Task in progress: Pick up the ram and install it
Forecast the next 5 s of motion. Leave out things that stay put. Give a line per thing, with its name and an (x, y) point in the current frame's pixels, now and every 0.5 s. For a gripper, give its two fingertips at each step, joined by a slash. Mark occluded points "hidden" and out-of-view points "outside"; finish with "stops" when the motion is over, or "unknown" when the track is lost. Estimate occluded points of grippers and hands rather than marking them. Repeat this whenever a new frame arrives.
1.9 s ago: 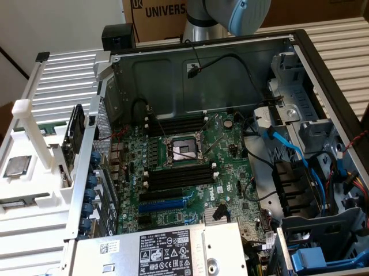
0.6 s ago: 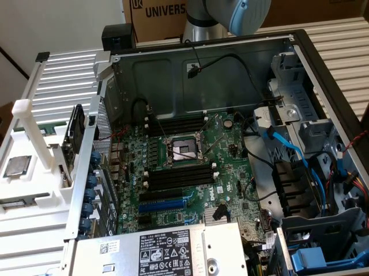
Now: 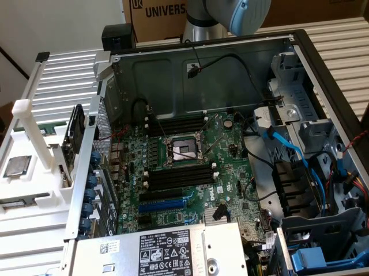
black robot gripper: (1, 131)/(2, 126) (2, 138)/(4, 133) (4, 144)/(6, 139) (5, 150)/(7, 144) (5, 151)/(7, 145) (6, 153)/(8, 147) (7, 156)/(10, 149) (8, 158)/(11, 151) (8, 159)/(11, 153) (8, 162)/(13, 153) (7, 165)/(14, 153)

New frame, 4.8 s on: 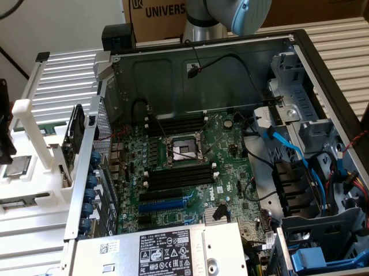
black robot gripper: (7, 164)/(13, 153) (7, 166)/(14, 153) (9, 169)/(15, 155) (10, 172)/(16, 159) (11, 176)/(18, 163) (12, 179)/(19, 166) (12, 181)/(19, 167) (13, 183)/(20, 169) (14, 184)/(20, 171) (15, 187)/(21, 173) (18, 193)/(24, 180)

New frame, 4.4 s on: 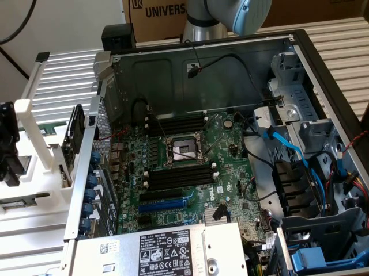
black robot gripper: (14, 186)/(21, 172) (18, 192)/(23, 178) (21, 199)/(26, 185) (23, 203)/(27, 189) (24, 205)/(28, 192) (25, 206)/(30, 193) (26, 205)/(29, 195) (26, 203)/(29, 197) (27, 202)/(28, 198) (27, 202)/(28, 198) (22, 197)/(25, 192)

